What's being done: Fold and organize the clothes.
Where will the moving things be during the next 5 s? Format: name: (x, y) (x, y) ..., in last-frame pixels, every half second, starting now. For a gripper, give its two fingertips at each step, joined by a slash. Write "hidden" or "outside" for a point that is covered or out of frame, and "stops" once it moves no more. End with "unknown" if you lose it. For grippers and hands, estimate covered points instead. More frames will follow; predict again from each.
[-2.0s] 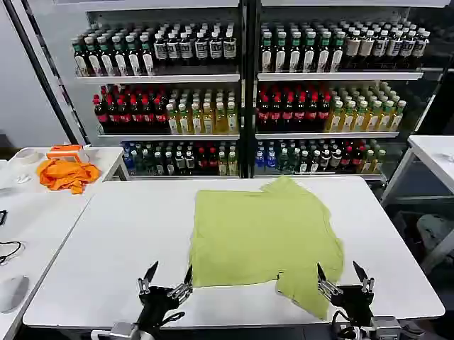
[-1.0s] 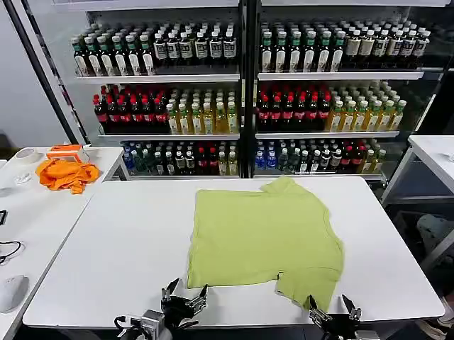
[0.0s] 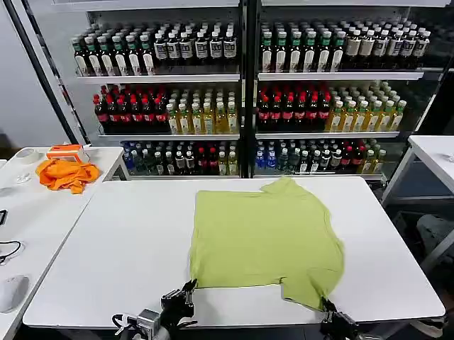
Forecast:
light green T-shirt: (268, 242) (268, 242) (265, 237) (262, 231) (262, 231) (263, 231) (264, 232) (264, 232) (265, 235) (258, 247) (250, 263)
robot's left gripper: (195, 277)/(196, 278) (189, 267)/(190, 268) (187, 259)/(188, 259) (189, 248)/(189, 248) (184, 241)/(206, 245) (183, 246)/(207, 249) (198, 255)/(198, 255) (198, 258)/(199, 258) (197, 260)/(198, 260) (183, 273)/(184, 273) (153, 292)/(180, 291)
robot's right gripper: (327, 295)/(327, 295) (337, 279)/(337, 279) (335, 256)/(335, 256) (329, 239)/(329, 239) (310, 239)/(335, 239) (315, 248)/(340, 247) (336, 263)/(336, 263) (334, 266)/(334, 266) (332, 271)/(332, 271) (328, 290)/(328, 290) (321, 283)/(350, 281)

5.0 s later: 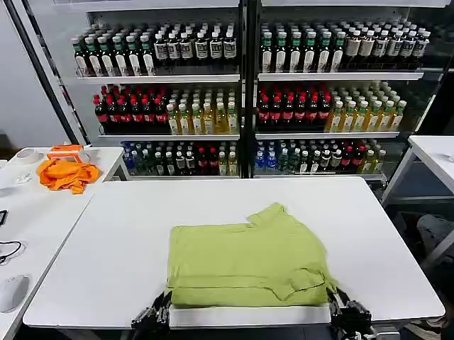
light green T-shirt: (250, 263) (250, 263) (250, 263) (249, 262) (248, 261) (247, 260) (246, 260) (245, 261) (244, 267) (243, 271) (242, 273)
robot's left gripper: (153, 292)/(180, 291) (144, 260)/(170, 259) (162, 228)/(184, 229) (167, 228)/(188, 229) (180, 231)/(181, 231) (179, 233)/(180, 233) (177, 226)/(178, 226) (175, 226)/(176, 227) (176, 242)/(176, 242) (176, 254)/(177, 255) (164, 255)/(187, 260)
robot's right gripper: (321, 283)/(350, 281) (310, 235)/(335, 234) (281, 207)/(303, 207) (270, 208)/(289, 207) (273, 209)/(273, 209) (273, 205)/(273, 205) (278, 199)/(278, 199) (286, 207)/(286, 207) (292, 229)/(292, 229) (294, 242)/(294, 242) (281, 249)/(305, 246)

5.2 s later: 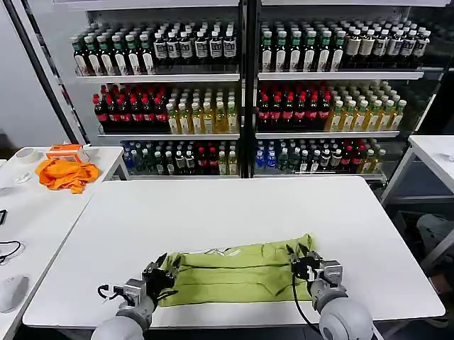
light green T-shirt: (242, 273) (242, 273) (242, 273) (223, 272) (204, 271) (203, 270) (205, 269) (209, 270) stops
robot's left gripper: (162, 254)/(186, 258) (162, 262)/(187, 263) (172, 267)/(173, 267) (174, 268)/(175, 268) (136, 257)/(137, 257) (115, 232)/(116, 232) (174, 232)/(174, 231) (214, 241)/(217, 240) (224, 246)/(240, 239) (186, 251)/(204, 244) (169, 263)/(188, 256)
robot's right gripper: (282, 249)/(305, 245) (287, 256)/(312, 252) (289, 261)/(314, 257) (294, 258)/(319, 254) (294, 253)/(319, 249) (293, 253)/(318, 250) (294, 251)/(319, 247) (295, 246)/(319, 243) stops

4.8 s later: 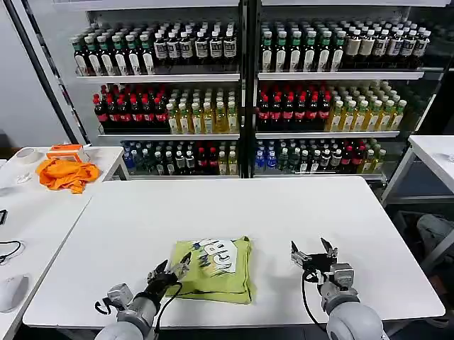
light green T-shirt: (211, 271) (211, 271) (212, 271) (210, 268) (168, 259) (144, 251) (127, 244) (146, 244) (174, 246) (199, 247) (199, 247)
robot's left gripper: (169, 259)/(188, 253) (175, 263)/(192, 255) (184, 259)/(185, 258) (182, 249)/(182, 249) (148, 239)/(148, 239) (80, 206)/(80, 206) (134, 231)/(135, 231) (191, 234)/(192, 235) (211, 215)/(234, 222) (158, 212)/(182, 213) (123, 221)/(148, 219)
robot's right gripper: (294, 243)/(319, 241) (296, 244)/(321, 242) (297, 246)/(322, 243) (299, 245)/(324, 243) (297, 241)/(322, 239) (295, 238)/(320, 236) (299, 239)/(324, 238) (304, 239)/(330, 238) (294, 234)/(319, 233) (252, 223)/(274, 224) (221, 234)/(241, 235)

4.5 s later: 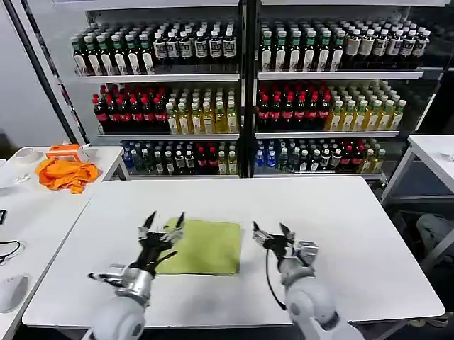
light green T-shirt: (199, 247) (199, 247) (199, 247) (201, 246) (205, 246) (207, 246) (207, 246) (207, 246) (207, 246) (218, 243) (242, 239)
robot's left gripper: (158, 212)/(182, 213) (123, 221)/(148, 219) (114, 227)/(140, 223) (115, 227)/(142, 224) (121, 226)/(147, 223) (127, 226)/(152, 223) (126, 226)/(152, 223) (126, 226)/(152, 223) (127, 228)/(153, 224) (130, 227)/(155, 224) (133, 226)/(159, 224)
robot's right gripper: (252, 223)/(274, 224) (221, 234)/(241, 235) (228, 245)/(228, 245) (236, 244)/(236, 244) (256, 238)/(256, 238) (251, 236)/(272, 237) (233, 239)/(254, 240) (237, 243)/(237, 243) (239, 243)/(239, 243) (249, 234)/(249, 234) (263, 231)/(284, 230)

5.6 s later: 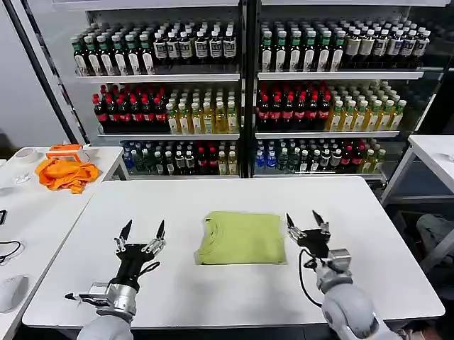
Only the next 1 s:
robot's right gripper: (287, 216)/(311, 213) (301, 230)/(327, 228) (302, 236)/(330, 233)

